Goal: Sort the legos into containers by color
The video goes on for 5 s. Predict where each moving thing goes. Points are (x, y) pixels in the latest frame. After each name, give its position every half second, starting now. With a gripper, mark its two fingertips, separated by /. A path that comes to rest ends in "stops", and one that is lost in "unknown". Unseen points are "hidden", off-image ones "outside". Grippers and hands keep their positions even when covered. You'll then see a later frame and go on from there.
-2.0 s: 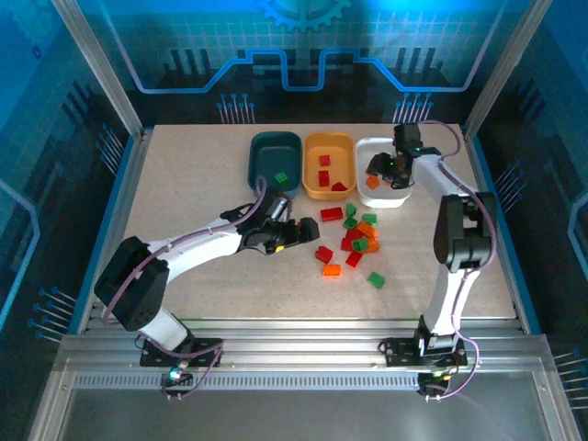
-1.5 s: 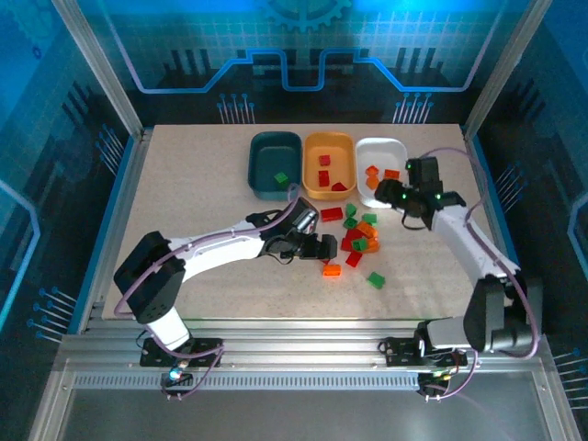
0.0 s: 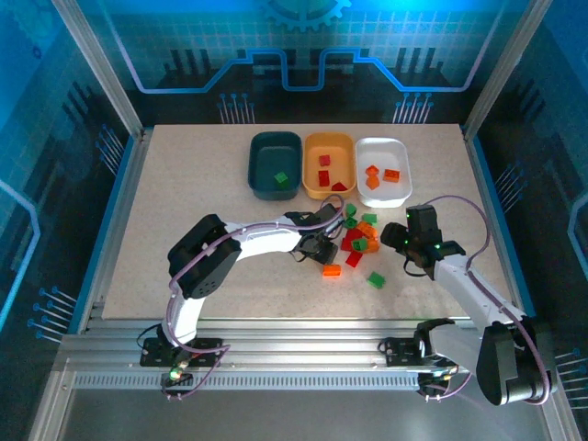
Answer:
robot's left gripper: (314, 250)/(328, 256) (328, 210)/(341, 214) (317, 171)/(330, 172) (312, 152)/(342, 154) (268, 247)/(295, 242) (266, 254)/(293, 247) (263, 255)/(290, 247) (263, 254)/(290, 247) (263, 250)/(290, 243) stops
robot's right gripper: (388, 233)/(406, 242) (388, 234)/(406, 242) (387, 234)/(405, 243) (381, 237)/(399, 246) (373, 277)/(393, 285) (365, 277)/(383, 283) (359, 272)/(380, 278) (357, 272)/(378, 278) (362, 267)/(382, 274) (367, 263)/(387, 271) (363, 262)/(387, 267)

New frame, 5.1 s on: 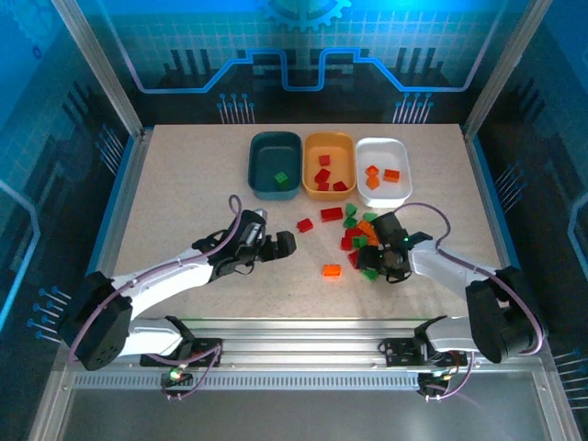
green lego brick: (370, 274) (368, 275) (366, 275) hidden hidden hidden (281, 185) stops
green lego brick: (359, 242) (359, 242) (359, 242) (359, 242) (359, 242) (359, 242) (359, 242) (359, 244) (358, 258) hidden hidden
red lego brick: (355, 260) (346, 266) (344, 264) stops
robot's left gripper: (263, 249)/(291, 243) (261, 249)/(289, 243) (260, 249)/(287, 243) (252, 248)/(281, 242) (226, 251)/(246, 231) (236, 252)/(254, 232) (256, 254)/(278, 241) (279, 253)/(304, 246) (277, 252)/(303, 244) (270, 247)/(297, 241) (269, 247)/(296, 240)
robot's right gripper: (362, 263)/(386, 269) (351, 272)/(375, 276) (360, 274)/(378, 276) (361, 270)/(371, 270) (295, 192)/(304, 191) (270, 171)/(286, 168) (309, 191)/(328, 188) (352, 232)/(371, 230) (353, 238)/(366, 237) (354, 240)/(367, 239) (366, 279)/(387, 281)

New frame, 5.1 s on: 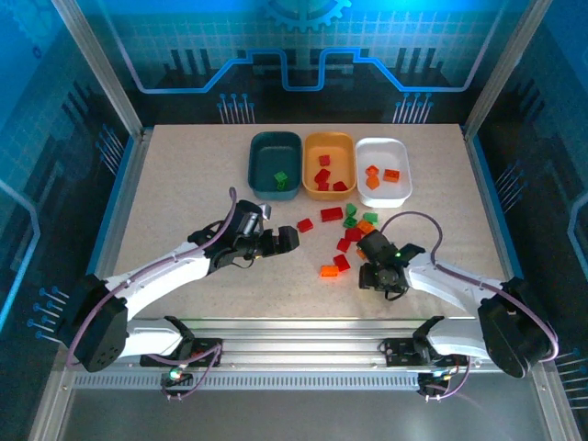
robot's left gripper: (269, 247)/(296, 240) (260, 244)/(287, 237) (224, 238)/(245, 219) (233, 238)/(247, 217) (252, 238)/(271, 223) (289, 229)/(315, 235) (293, 222)/(312, 237) (298, 217)/(314, 231) (303, 223)/(313, 232) (306, 229)/(313, 235) (325, 160)/(334, 164)
robot's right gripper: (367, 281)/(387, 283) (368, 277)/(378, 277) (337, 229)/(346, 229) (276, 177)/(286, 175) (281, 176)/(298, 173) (363, 225)/(383, 227) (383, 231)/(403, 238) stops

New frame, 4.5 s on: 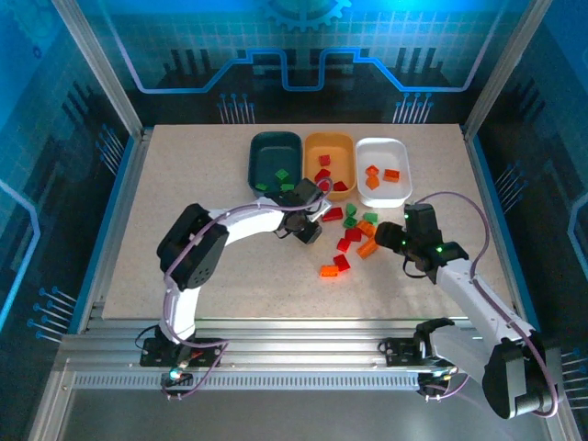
orange lego brick: (329, 271) (329, 271) (329, 271) (329, 271) (329, 271) (322, 278) (312, 288) stops
robot's left gripper: (306, 229)/(313, 235) (325, 159)/(334, 163) (318, 170)/(334, 173) (311, 199)/(335, 207) (270, 223)/(296, 220) (258, 233)/(284, 229) (254, 235)/(279, 231) (253, 235)/(279, 232) (253, 242)/(278, 237) (246, 240)/(272, 233) (244, 244)/(261, 226)
robot's right gripper: (382, 232)/(401, 239) (381, 232)/(400, 239) (380, 232)/(399, 239) (380, 233)/(399, 240) (349, 244)/(369, 246) (326, 268)/(347, 265) (314, 262)/(337, 257) (330, 248)/(355, 245) (323, 263)/(341, 261) (319, 243)/(328, 242) (330, 168)/(338, 169)

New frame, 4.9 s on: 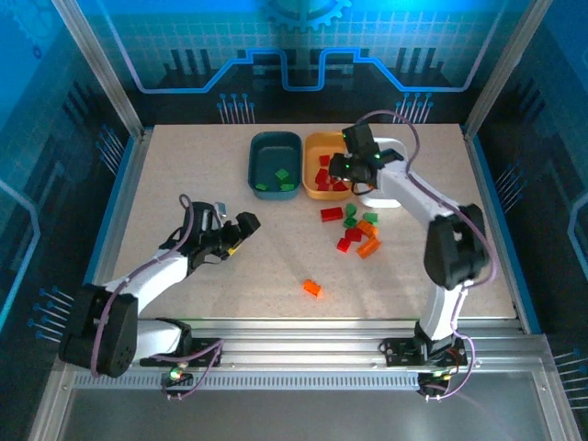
orange lego brick: (312, 288) (313, 288) (313, 288) (319, 279) (348, 234) (377, 188) hidden (395, 191) stops
robot's left gripper: (240, 242)/(258, 224) (252, 244)/(267, 226) (256, 244)/(274, 228) (249, 250)/(267, 233) (248, 247)/(267, 230) (287, 250)/(314, 246) (310, 242)/(337, 248) (336, 238)/(355, 247) (337, 241)/(346, 246) (337, 202)/(345, 205) (329, 161)/(337, 162)
robot's right gripper: (334, 170)/(343, 171) (322, 163)/(339, 166) (318, 244)/(338, 238) (304, 292)/(319, 280) (314, 262)/(319, 258) (379, 171)/(385, 172) (379, 175)/(396, 180) (380, 206)/(397, 211) (381, 211)/(398, 217) (387, 211)/(404, 218) (387, 214)/(404, 221)

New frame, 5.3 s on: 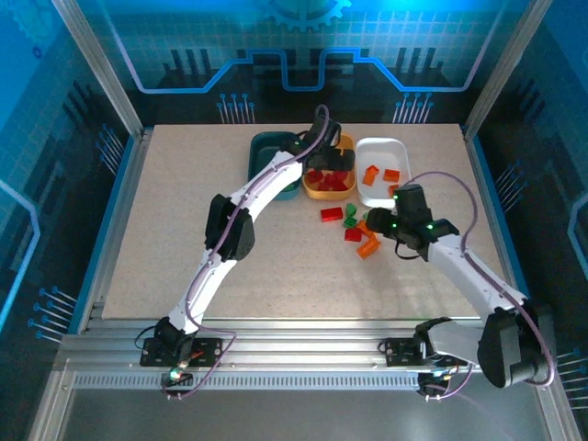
red lego brick: (353, 234) hidden hidden (349, 232) hidden (347, 238) hidden hidden hidden hidden (332, 174)
robot's left gripper: (320, 159)/(346, 161) (280, 183)/(309, 181) (259, 228)/(286, 224) (255, 230)/(283, 225) (255, 231)/(283, 227) (255, 233)/(283, 228) (255, 235)/(282, 231) (252, 236)/(279, 229) (240, 245)/(260, 230) (253, 249)/(272, 235) (256, 250)/(276, 237)
robot's right gripper: (372, 219)/(391, 224) (343, 231)/(364, 232) (342, 234)/(362, 236) (340, 228)/(359, 229) (333, 238)/(351, 237) (335, 237)/(354, 234) (333, 240)/(348, 236) (331, 220)/(340, 218) (325, 172)/(341, 171) (319, 208)/(340, 206) (320, 216)/(339, 214)

